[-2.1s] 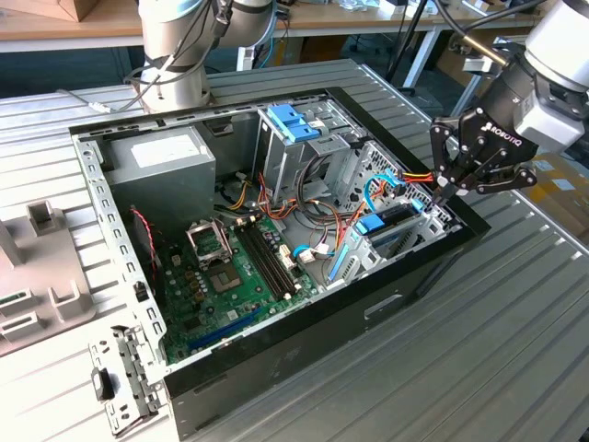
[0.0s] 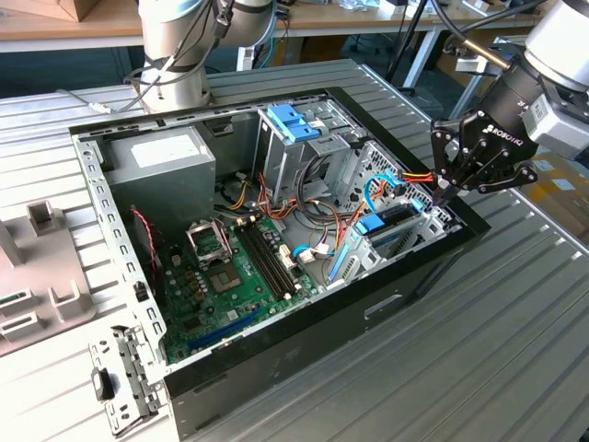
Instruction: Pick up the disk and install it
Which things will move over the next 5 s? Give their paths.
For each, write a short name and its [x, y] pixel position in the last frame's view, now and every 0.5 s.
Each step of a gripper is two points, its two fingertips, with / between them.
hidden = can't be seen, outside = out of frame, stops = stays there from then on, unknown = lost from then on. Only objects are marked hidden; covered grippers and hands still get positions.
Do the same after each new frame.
gripper: [441, 197]/[441, 197] [441, 197]/[441, 198] [441, 198]/[441, 198] [441, 198]/[441, 198] [438, 197]/[444, 199] [429, 193]/[453, 202] [430, 193]/[453, 202] [431, 192]/[454, 201] [433, 191]/[457, 199] [436, 188]/[459, 197] [440, 184]/[463, 193]

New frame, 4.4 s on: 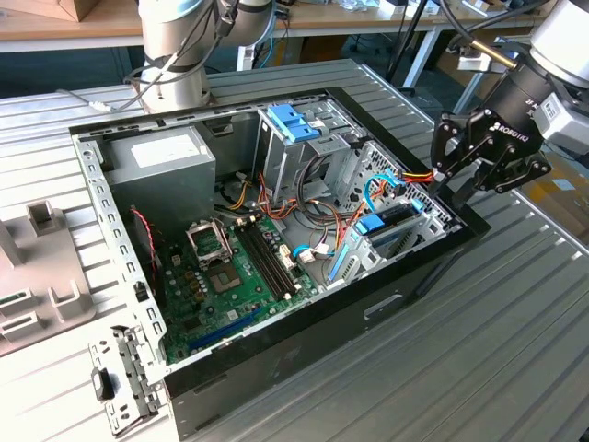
gripper: [435, 189]/[458, 198] [438, 186]/[461, 195] [443, 182]/[465, 191] [445, 180]/[467, 189] [446, 179]/[469, 187] [447, 177]/[469, 185] [446, 175]/[467, 183] [441, 171]/[462, 179] [437, 169]/[458, 177] stops

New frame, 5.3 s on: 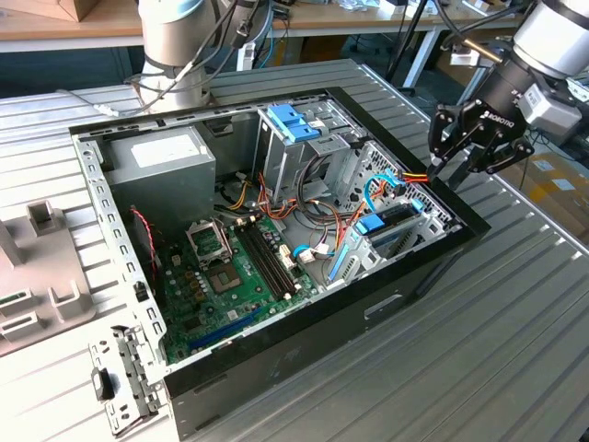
gripper: [433, 172]/[454, 179] [432, 174]/[452, 181] [432, 174]/[452, 181] [441, 174]/[445, 175] [440, 173]/[445, 175] [440, 173]/[445, 175] [439, 174]/[444, 175] [437, 175]/[442, 176] [434, 176]/[439, 178] [431, 178]/[436, 179] [429, 179]/[434, 180]

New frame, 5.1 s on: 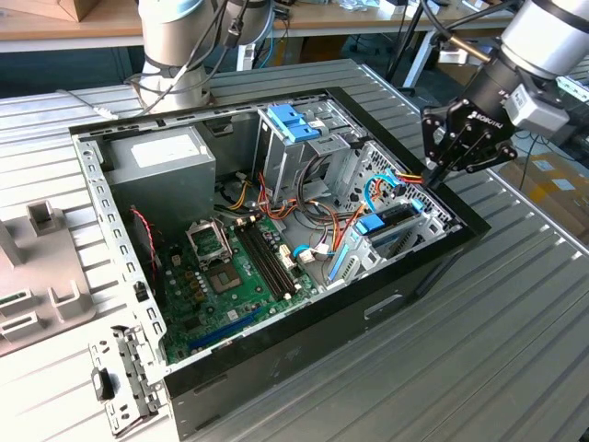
multicolored power cable with black connector: [391, 185] [387, 187] [383, 188] [379, 190] [373, 192] stops
gripper: [428, 179]/[433, 181] [426, 180]/[430, 182] [422, 182]/[426, 183] [415, 184]/[420, 186] [407, 188]/[411, 190] stops

